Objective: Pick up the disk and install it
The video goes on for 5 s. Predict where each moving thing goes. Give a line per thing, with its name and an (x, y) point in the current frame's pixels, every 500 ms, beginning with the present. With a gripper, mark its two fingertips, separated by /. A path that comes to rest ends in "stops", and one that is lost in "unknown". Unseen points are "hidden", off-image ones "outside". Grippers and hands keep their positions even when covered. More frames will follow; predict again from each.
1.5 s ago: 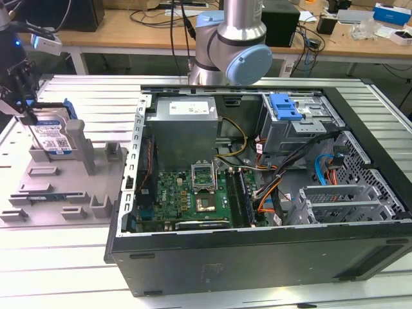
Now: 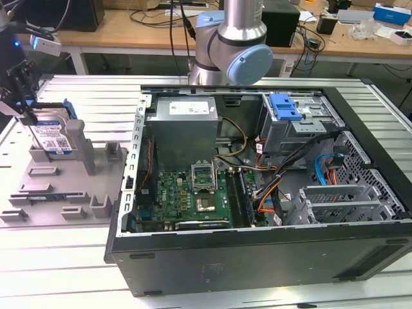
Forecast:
hard disk in blue caddy: (53, 131) (47, 121) (42, 113) (40, 108) (36, 98) (31, 87) (27, 77) (22, 64) (17, 52) (13, 40) (10, 33)
gripper: (35, 117)/(30, 125) (32, 111)/(26, 119) (24, 96)/(18, 104) (20, 88)/(13, 96) (15, 80)/(8, 87) (7, 65)/outside outside outside outside outside outside

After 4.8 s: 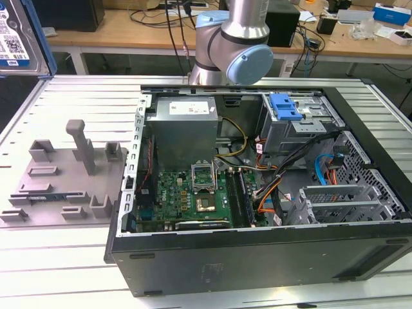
hard disk in blue caddy: (10, 33) (10, 33) (14, 34) (26, 37) (38, 40) (50, 43) (64, 47) (74, 49) (82, 52) (96, 57) (110, 63)
gripper: outside outside outside outside (6, 10)/outside (23, 14)/(15, 21) (35, 17)/(27, 24) (47, 20)/(39, 28) (56, 23)/(49, 31) (67, 27)/(60, 36) (83, 34)/(77, 44)

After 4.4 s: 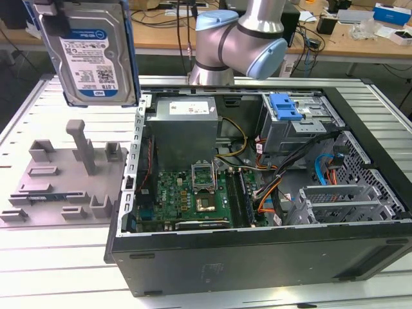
hard disk in blue caddy: (93, 55) (108, 62) (121, 68) (150, 74) (174, 79) (196, 84) (214, 88) (232, 92) (246, 95) (255, 97) (263, 98)
gripper: (64, 26)/(58, 35) (80, 33)/(74, 42) (96, 39)/(90, 49) (119, 44)/(115, 55) (147, 50)/(145, 61) (167, 54)/(166, 66) (190, 59)/(191, 71) (212, 63)/(214, 75) (238, 68)/(242, 80) (247, 69)/(252, 82) (248, 69)/(252, 82)

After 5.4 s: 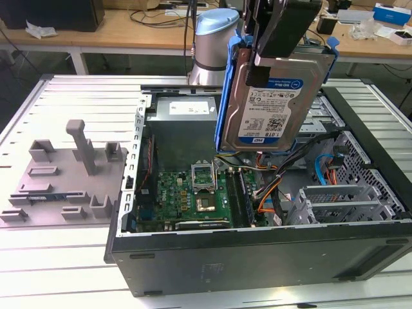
hard disk in blue caddy: (270, 100) (272, 101) (273, 102) (274, 104) (276, 104) (276, 104) (276, 104) (278, 110) (279, 115) (279, 120) (283, 124)
gripper: (248, 69)/(252, 82) (248, 69)/(253, 82) (250, 72)/(254, 85) (250, 75)/(255, 88) (252, 76)/(256, 90) (252, 76)/(256, 90) (252, 76)/(256, 90) (254, 78)/(258, 91) (255, 83)/(260, 97) (254, 92)/(258, 107) (258, 96)/(263, 111)

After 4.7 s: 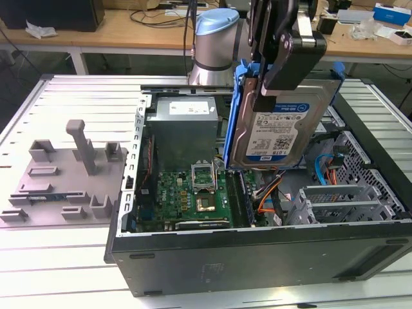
hard disk in blue caddy: (279, 122) (286, 126) (296, 131) (311, 135) (331, 137) (353, 139) (369, 140) (375, 141) (375, 141) (375, 142) (374, 145)
gripper: (256, 94)/(260, 109) (261, 98)/(266, 114) (271, 103)/(277, 119) (288, 108)/(295, 124) (317, 111)/(326, 127) (336, 112)/(346, 128) (357, 114)/(368, 130) (360, 115)/(372, 130) (360, 115)/(371, 131) (360, 116)/(371, 132) (360, 119)/(371, 135)

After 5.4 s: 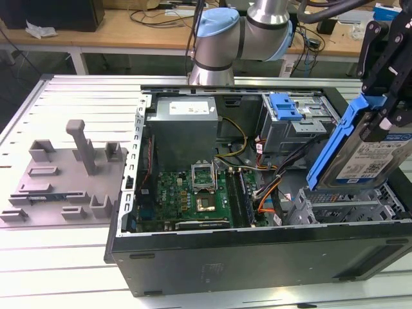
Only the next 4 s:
hard disk in blue caddy: (373, 147) (372, 151) (370, 155) (368, 159) (365, 166) (362, 173) (358, 182) (346, 197) (335, 211)
gripper: (359, 121)/(369, 137) (357, 125)/(368, 141) (355, 131)/(366, 147) (353, 135)/(364, 151) (349, 143)/(359, 159) (345, 151)/(354, 167) (341, 159)/(350, 175) (337, 165)/(346, 182) (334, 158)/(350, 189)

